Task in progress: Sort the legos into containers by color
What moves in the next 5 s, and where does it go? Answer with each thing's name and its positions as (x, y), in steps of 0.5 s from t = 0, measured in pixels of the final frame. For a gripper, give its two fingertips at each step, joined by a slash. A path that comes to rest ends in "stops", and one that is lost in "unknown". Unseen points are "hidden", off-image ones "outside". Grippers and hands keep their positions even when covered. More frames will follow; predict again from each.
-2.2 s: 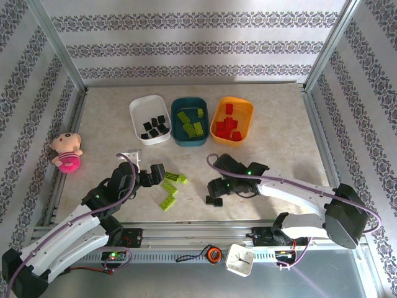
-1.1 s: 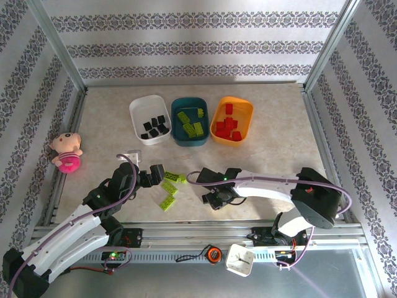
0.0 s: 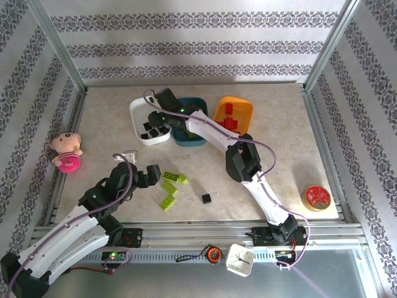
long green lego: (171, 176) (171, 176) (171, 176) hidden hidden hidden hidden hidden hidden hidden (198, 124)
small green lego: (183, 179) (183, 179) (183, 179) (183, 179) (185, 178) (188, 175) stops
robot's left gripper: (134, 169)/(156, 167) (136, 170)/(157, 168) (159, 170)/(173, 170) (162, 175)/(180, 178) (163, 173)/(181, 177) (167, 170)/(185, 175) (163, 175)/(182, 182) (168, 176)/(179, 181) (179, 125)/(192, 127) (183, 120)/(198, 121) (172, 118)/(193, 117)
robot's right gripper: (153, 120)/(157, 119) (149, 122)/(163, 119) (189, 133)/(203, 130) (208, 144)/(222, 143) (211, 141)/(224, 141) (213, 142)/(227, 143) (213, 143)/(227, 143) (215, 142)/(229, 142) (216, 145)/(230, 146) (215, 151)/(229, 151) (194, 162)/(207, 159)

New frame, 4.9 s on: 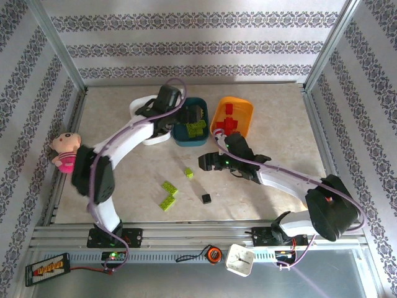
small green lego: (189, 173) hidden hidden hidden hidden (181, 133) (182, 133) stops
robot's left gripper: (178, 115)/(197, 114) (144, 157)/(164, 154) (136, 170)/(156, 165) (140, 173)/(159, 168) (146, 175)/(165, 172) (155, 181)/(174, 181) (160, 185)/(178, 191) (164, 186)/(179, 192) (168, 180)/(180, 185) (174, 129)/(186, 130) (184, 116)/(197, 115)
robot's right gripper: (200, 161)/(213, 158) (180, 172)/(191, 168) (184, 174)/(188, 172) (186, 130)/(189, 129) (184, 123)/(188, 122) (181, 122)/(194, 120) (189, 129)/(204, 128) (192, 127)/(207, 126) (196, 128)/(211, 127) (209, 137)/(224, 137) (211, 162)/(226, 160)

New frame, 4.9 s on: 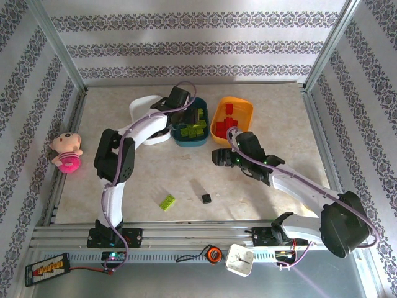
small black lego: (206, 199) (206, 199) hidden hidden hidden hidden hidden (147, 120) (147, 120) (147, 120) hidden
robot's left gripper: (183, 118)/(194, 118) (185, 112)/(202, 111) (163, 125)/(183, 123) (146, 161)/(165, 157) (138, 169)/(157, 164) (135, 175)/(155, 169) (140, 181)/(159, 176) (161, 193)/(178, 197) (162, 200)/(174, 205) (168, 203)/(173, 205) (179, 136)/(184, 136)
robot's right gripper: (214, 154)/(228, 153) (200, 184)/(214, 179) (200, 196)/(213, 190) (204, 202)/(213, 196) (194, 182)/(198, 179) (156, 130)/(160, 128) (146, 122)/(157, 119) (170, 126)/(181, 123) (186, 131)/(198, 129) (201, 127)/(212, 126) (215, 131)/(227, 131)

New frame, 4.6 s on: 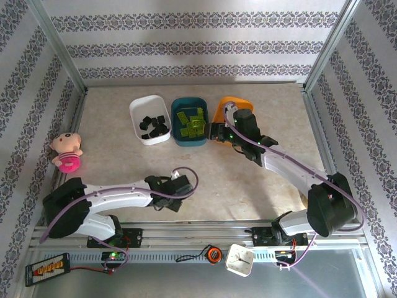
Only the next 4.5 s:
robot's left gripper: (171, 198)/(176, 201) (183, 124)/(188, 124) (180, 120)/(191, 120) (162, 112)/(183, 110) (110, 129)/(133, 125) (114, 141)/(136, 140) stops
robot's right gripper: (205, 127)/(217, 127) (216, 133)/(228, 133) (218, 137)/(231, 137) (222, 132)/(241, 132) (236, 130)/(257, 133) (246, 127)/(268, 133) (249, 128)/(271, 134) (259, 125)/(282, 129) (260, 132)/(282, 134) (258, 134)/(279, 135)

